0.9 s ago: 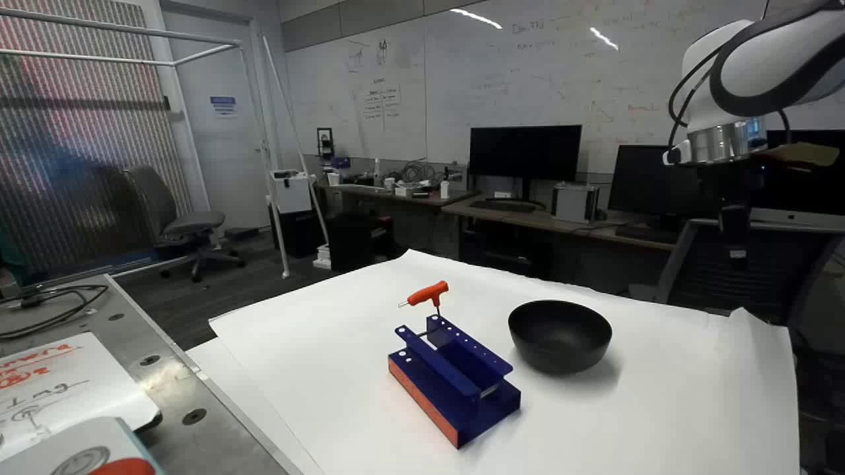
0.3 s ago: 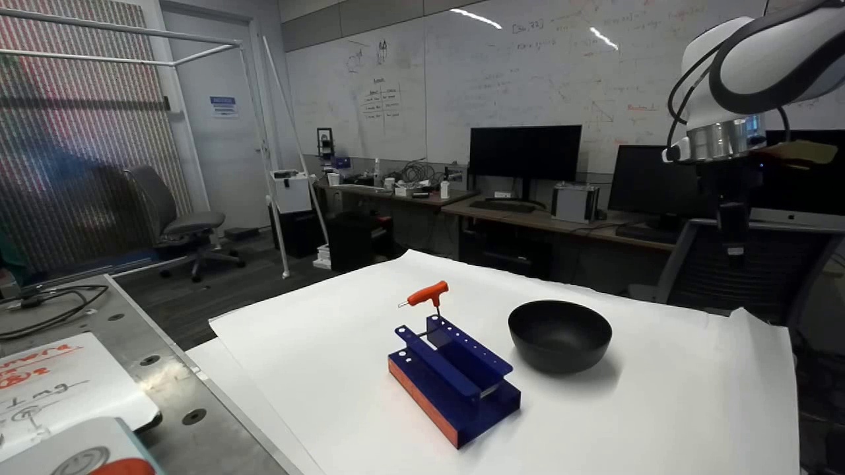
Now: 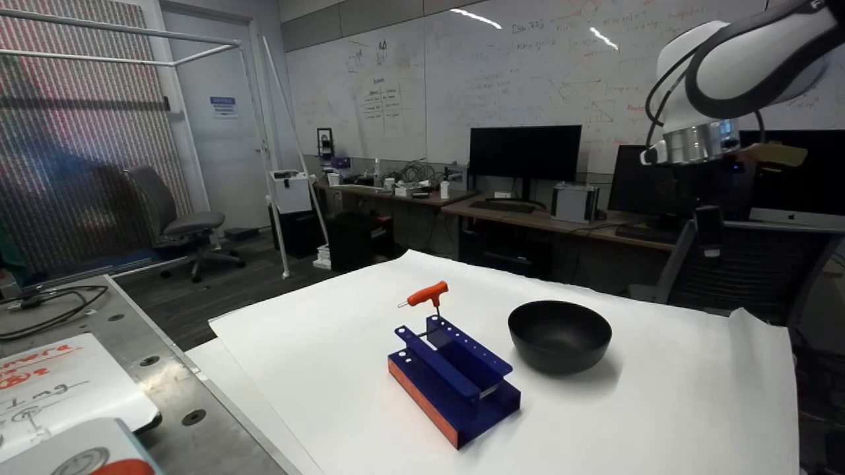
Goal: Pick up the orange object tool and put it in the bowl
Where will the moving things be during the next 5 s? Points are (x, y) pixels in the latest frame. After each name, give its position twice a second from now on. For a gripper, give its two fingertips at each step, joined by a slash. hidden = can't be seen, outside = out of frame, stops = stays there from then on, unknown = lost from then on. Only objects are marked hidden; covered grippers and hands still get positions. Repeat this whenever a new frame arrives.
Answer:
orange T-handle hex key: (429, 297) (429, 297) (429, 297) (429, 297) (429, 296) (439, 293) (436, 290) (452, 258) (474, 233) (530, 260) (554, 286)
blue metal tool rack: (453, 379) (453, 379) (453, 379) (453, 379) (453, 379) (454, 377) (454, 375) (460, 368) (465, 362) stops
gripper: (712, 254)/(715, 271) (584, 258)/(584, 281) (493, 268)/(488, 291) (448, 280)/(442, 306) (432, 295)/(428, 310) (439, 286)/(437, 303) (444, 287)/(443, 299) (451, 275)/(451, 282) (486, 220)/(485, 226) (558, 245)/(557, 253) (566, 287)/(565, 294)

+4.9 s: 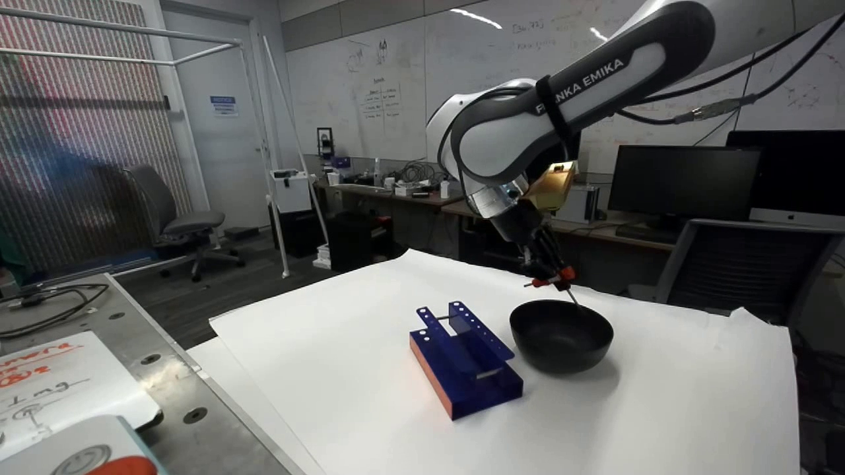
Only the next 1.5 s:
orange T-handle hex key: (556, 281) (548, 300) (516, 323) (515, 323)
gripper: (567, 281)/(565, 288) (561, 294)/(560, 302) (563, 286)/(558, 308) (557, 274)/(552, 294)

